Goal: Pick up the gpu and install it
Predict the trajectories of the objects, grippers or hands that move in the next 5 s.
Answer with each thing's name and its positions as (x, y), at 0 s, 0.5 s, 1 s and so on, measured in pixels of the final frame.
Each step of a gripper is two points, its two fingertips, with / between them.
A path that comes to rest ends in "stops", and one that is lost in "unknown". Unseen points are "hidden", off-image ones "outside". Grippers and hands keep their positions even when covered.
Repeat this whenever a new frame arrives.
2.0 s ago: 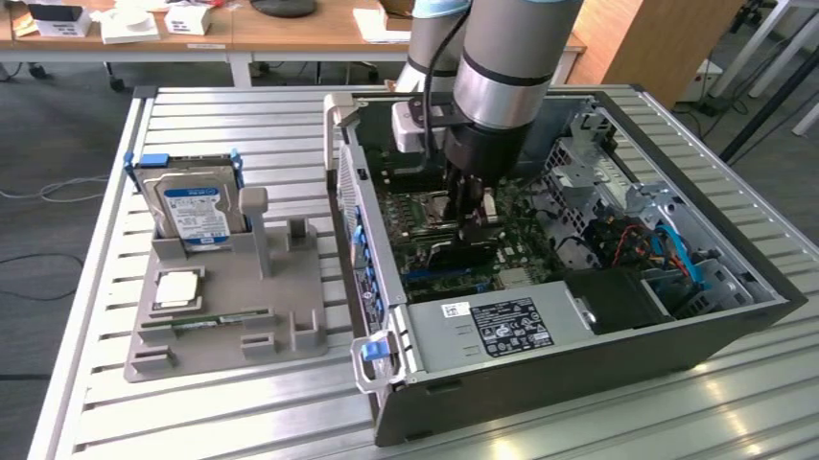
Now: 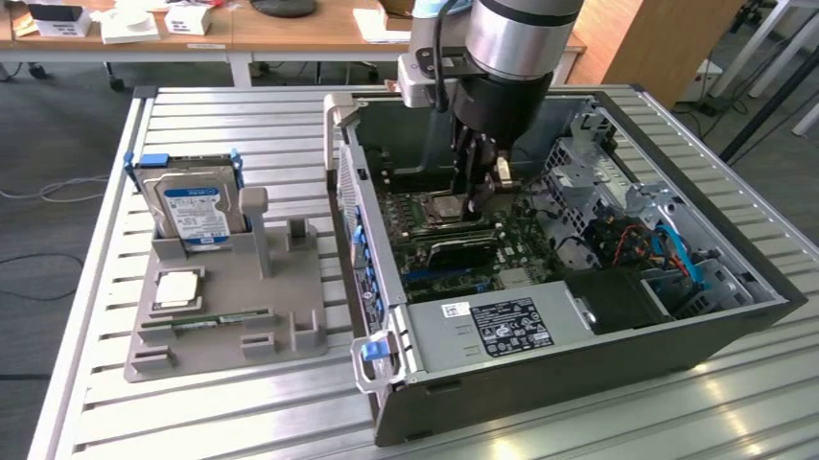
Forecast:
gripper: (460, 193)/(468, 218) (460, 193)/(468, 218) (460, 193)/(468, 217) (462, 200)/(466, 211) (464, 205)/(464, 205) (464, 205)/(464, 205) (463, 206)/(463, 207) (462, 210)/(462, 210) (461, 214)/(461, 215) stops

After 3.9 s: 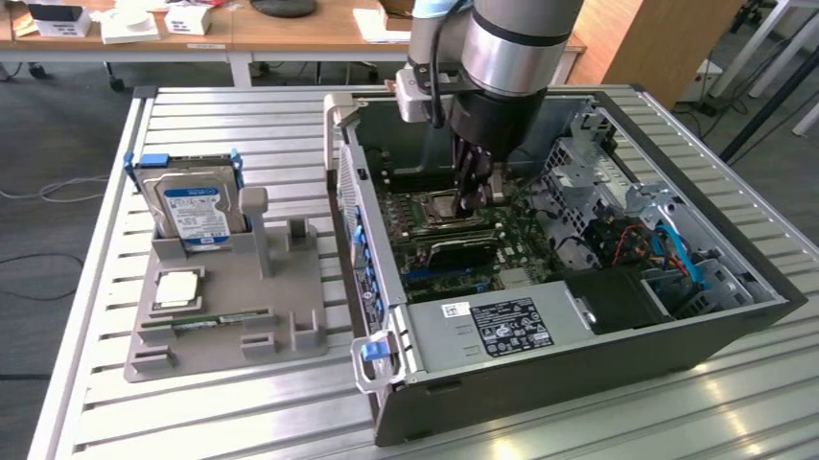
gripper: (461, 213)/(461, 213) (460, 217)/(460, 218) (459, 220)/(459, 220) (459, 220)/(459, 221) (458, 223)/(458, 223) (456, 227)/(456, 227) (455, 230)/(455, 230) stops

